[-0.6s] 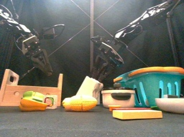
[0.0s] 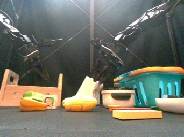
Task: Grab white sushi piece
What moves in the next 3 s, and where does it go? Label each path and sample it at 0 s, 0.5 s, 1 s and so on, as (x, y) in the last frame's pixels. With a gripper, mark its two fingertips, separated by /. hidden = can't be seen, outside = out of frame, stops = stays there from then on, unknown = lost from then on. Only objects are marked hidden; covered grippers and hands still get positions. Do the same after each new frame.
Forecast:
left gripper: (47, 80)/(49, 78) (41, 86)/(45, 85) (38, 92)/(44, 91) (37, 96)/(46, 95) (37, 98)/(48, 96) stops
right gripper: (100, 84)/(94, 82) (100, 86)/(94, 84) (100, 87)/(94, 85) (100, 89)/(95, 87) stops

